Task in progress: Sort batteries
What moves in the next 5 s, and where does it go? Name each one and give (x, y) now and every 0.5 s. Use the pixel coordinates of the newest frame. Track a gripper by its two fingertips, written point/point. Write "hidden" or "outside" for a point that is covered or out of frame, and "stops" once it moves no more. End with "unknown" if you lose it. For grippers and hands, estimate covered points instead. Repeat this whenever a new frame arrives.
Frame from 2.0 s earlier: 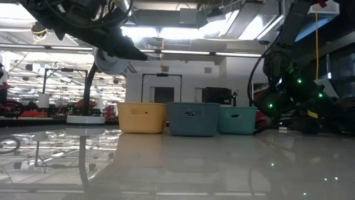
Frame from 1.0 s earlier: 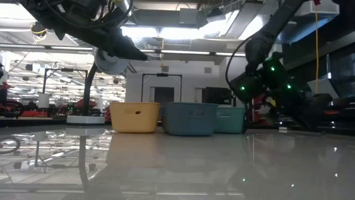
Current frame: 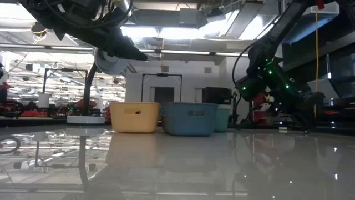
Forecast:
green plastic bin: (211, 119) (210, 119) (209, 119) (209, 119) (209, 119) (209, 119) (209, 119) (209, 119) (209, 119) (225, 116) (237, 116)
dark cylindrical battery: (306, 132) (306, 130) (307, 129) (303, 121) (247, 84) (208, 81) hidden hidden hidden hidden hidden
robot's left gripper: (146, 59)/(147, 59) (146, 59)/(147, 59) (146, 59)/(147, 58) (146, 59)/(147, 59) (146, 59)/(147, 59) (146, 60)/(147, 59) (146, 60)/(147, 60) (144, 63)/(146, 62) (139, 66)/(142, 66) stops
robot's right gripper: (317, 129)/(311, 128) (311, 138)/(303, 136) (313, 138)/(311, 138) (299, 125)/(299, 125) (256, 87)/(255, 88) (205, 78)/(205, 78) (206, 102)/(207, 102) (205, 102)/(210, 104) (202, 110)/(204, 110) (229, 124)/(229, 124) (252, 114)/(252, 114)

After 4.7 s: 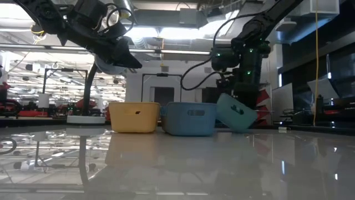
green plastic bin: (236, 113) (239, 118) stops
silver battery: (284, 128) (284, 128) (284, 128) (284, 128) (284, 128) (283, 129) (281, 129) hidden hidden (156, 82) hidden
robot's left gripper: (139, 67)/(142, 67) (139, 67)/(142, 67) (140, 72)/(142, 71) (144, 78)/(145, 78) (146, 76)/(148, 74) (145, 79)/(146, 77) (145, 78)/(147, 76) (147, 76)/(148, 74) (146, 77)/(147, 75) (140, 85)/(141, 84) (140, 85)/(141, 84)
robot's right gripper: (242, 126)/(242, 126) (254, 102)/(254, 102) (257, 102)/(257, 102) (273, 115)/(278, 114) (274, 128)/(282, 125) (276, 131)/(284, 129) (276, 134)/(278, 134) (249, 117)/(249, 117) (194, 91)/(194, 91) (145, 84)/(146, 84) (144, 99)/(145, 100)

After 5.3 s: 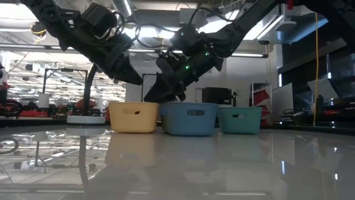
robot's left gripper: (141, 84)/(142, 83) (149, 71)/(151, 69) (170, 86)/(171, 86) (171, 113)/(173, 113) (169, 128)/(170, 128) (169, 130)/(169, 130) (178, 106)/(178, 106) (210, 88)/(210, 88) (226, 99)/(226, 99) (222, 94)/(222, 94) (181, 112)/(178, 112)
robot's right gripper: (143, 97)/(148, 102) (163, 73)/(168, 77) (209, 79)/(215, 82) (222, 69)/(228, 73) (222, 69)/(227, 73) (222, 69)/(227, 73) (222, 69)/(227, 73) (222, 69)/(227, 73) (223, 68)/(227, 72) (226, 73)/(230, 76) (228, 76)/(232, 79)

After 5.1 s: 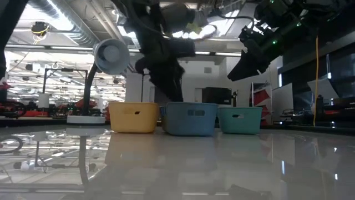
blue plastic bin: (190, 119) (190, 119) (190, 119) (188, 118) (182, 118) stops
robot's left gripper: (180, 106)/(178, 106) (163, 104)/(163, 104) (172, 108)/(172, 106) (177, 117)/(176, 116) (184, 125)/(184, 125) (186, 114)/(186, 114) (185, 114)/(185, 115) (176, 82)/(176, 82) (143, 104)/(140, 104) (143, 106)/(141, 107) (144, 122)/(143, 123)

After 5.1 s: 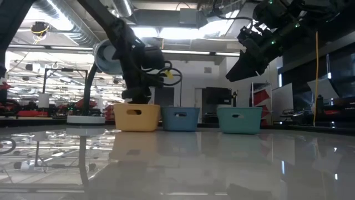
yellow plastic bin: (137, 117) (148, 118) stops
green plastic bin: (240, 120) (240, 120) (240, 120) (240, 120) (240, 120) (246, 119) (237, 114) (226, 115) (222, 119) stops
robot's left gripper: (146, 121)/(145, 122) (151, 117)/(150, 118) (154, 116)/(153, 118) (162, 97)/(161, 98) (160, 73)/(159, 73) (154, 81)/(153, 80) (154, 82)/(152, 81) (153, 80)/(151, 79) (151, 71)/(149, 70) stops
robot's right gripper: (226, 77)/(230, 80) (226, 77)/(230, 80) (226, 76)/(230, 80) (243, 96)/(252, 100) (249, 111)/(261, 115) (248, 127)/(253, 128) (237, 109)/(238, 110) (223, 123)/(223, 123) (227, 126)/(228, 126) (222, 126)/(228, 128) (215, 123)/(224, 127)

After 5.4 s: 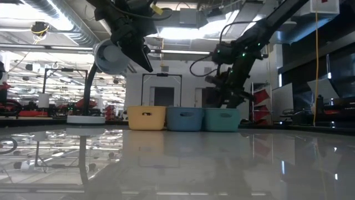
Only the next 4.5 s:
robot's left gripper: (151, 71)/(149, 70) (153, 54)/(151, 52) (146, 22)/(144, 18) (115, 15)/(113, 10) (106, 31)/(104, 27) (101, 50)/(100, 45) (97, 56)/(95, 50) (95, 54)/(92, 48) (94, 67)/(91, 63) (94, 55)/(92, 50)
robot's right gripper: (215, 111)/(224, 115) (215, 79)/(221, 84) (213, 35)/(216, 41) (227, 20)/(229, 27) (245, 43)/(244, 51) (253, 52)/(250, 61) (261, 57)/(257, 65) (271, 64)/(266, 72) (271, 81)/(269, 87) (275, 66)/(272, 72)

